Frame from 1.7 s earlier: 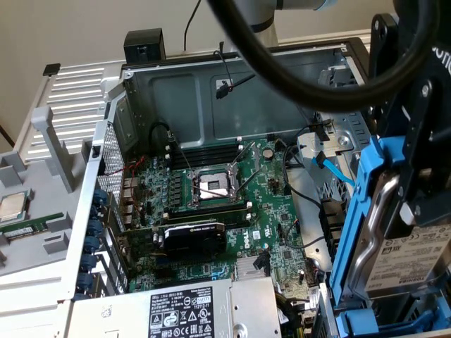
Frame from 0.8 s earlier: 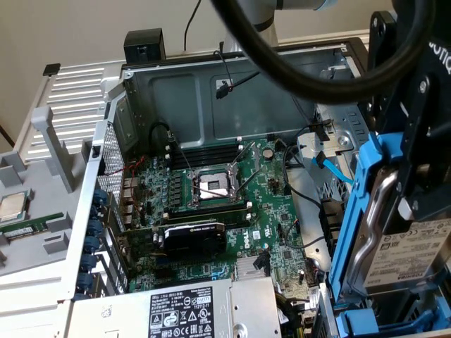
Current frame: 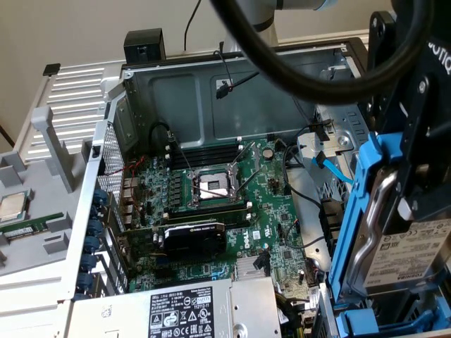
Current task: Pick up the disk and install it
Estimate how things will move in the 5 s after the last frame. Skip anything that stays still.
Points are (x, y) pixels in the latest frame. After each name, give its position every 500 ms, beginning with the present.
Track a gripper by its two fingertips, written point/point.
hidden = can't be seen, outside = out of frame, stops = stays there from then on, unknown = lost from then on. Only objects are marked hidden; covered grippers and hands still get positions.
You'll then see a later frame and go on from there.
hard disk in blue caddy: (399, 220) (398, 221) (397, 222) (397, 224) (396, 225) (395, 226) (395, 227) (395, 228) (394, 230) stops
black two-finger gripper: (395, 231)/(385, 201) (394, 232)/(384, 203) (393, 233)/(383, 204) (392, 235)/(383, 205) (392, 237)/(382, 207) (391, 238)/(381, 209) (390, 239)/(381, 210) (390, 240)/(380, 211) (389, 242)/(379, 212) stops

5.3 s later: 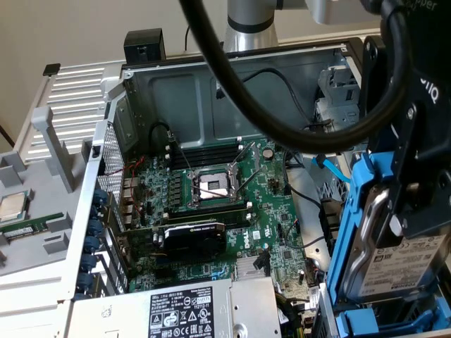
hard disk in blue caddy: (393, 234) (386, 265) (379, 294) stops
black two-finger gripper: (388, 246)/(378, 216) (389, 251)/(373, 205) (390, 254)/(369, 199) (390, 255)/(369, 199) (393, 252)/(372, 197) (399, 249)/(378, 194) (404, 247)/(382, 192) (407, 246)/(385, 191) (407, 246)/(385, 191) (409, 243)/(387, 188) (411, 238)/(389, 184)

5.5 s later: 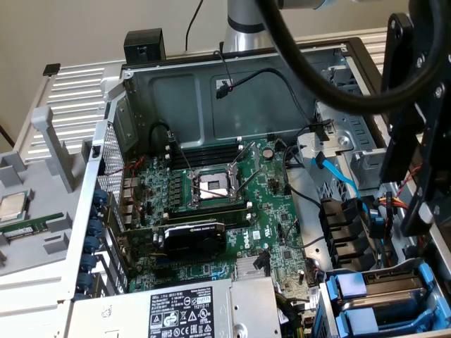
black two-finger gripper: (414, 234)/(392, 180) (416, 231)/(395, 178) (418, 229)/(397, 176) (420, 226)/(400, 174) (423, 224)/(403, 173) (426, 221)/(407, 171) (431, 220)/(412, 169) (438, 219)/(419, 169) (441, 218)/(422, 169) (438, 220)/(421, 171) (436, 220)/(421, 172)

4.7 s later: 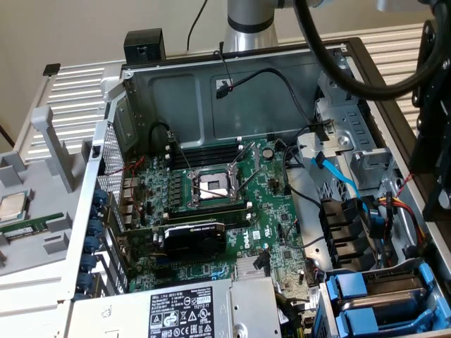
black two-finger gripper: (436, 220)/(421, 172) (436, 220)/(421, 172) (431, 221)/(417, 174) (424, 223)/(412, 177) (421, 221)/(410, 175) (418, 215)/(407, 170) (418, 215)/(407, 173) (416, 217)/(405, 176) (410, 221)/(401, 180) (407, 220)/(399, 180) (403, 220)/(397, 180)

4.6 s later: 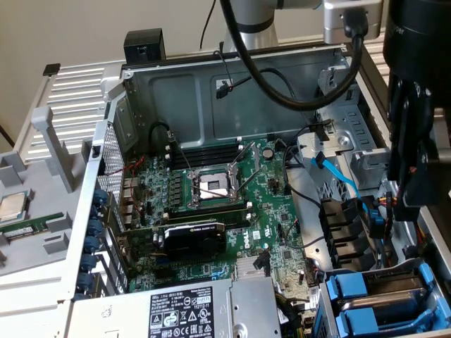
black two-finger gripper: (406, 220)/(398, 180) (403, 220)/(396, 181) (400, 221)/(394, 182) (397, 222)/(392, 183) (394, 222)/(390, 184) (393, 224)/(390, 186) (392, 226)/(389, 188) (391, 227)/(389, 190) (391, 229)/(389, 192) stops

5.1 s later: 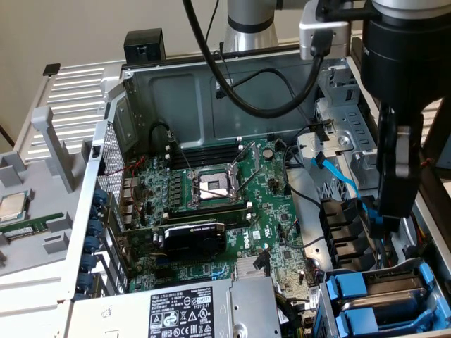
black two-finger gripper: (389, 231)/(389, 196) (389, 232)/(389, 197) (388, 234)/(389, 199) (386, 236)/(387, 201) (384, 236)/(386, 202) (384, 234)/(386, 200) (383, 233)/(386, 199) (383, 231)/(385, 197) (383, 230)/(384, 196) (380, 231)/(381, 197) (378, 232)/(379, 198)

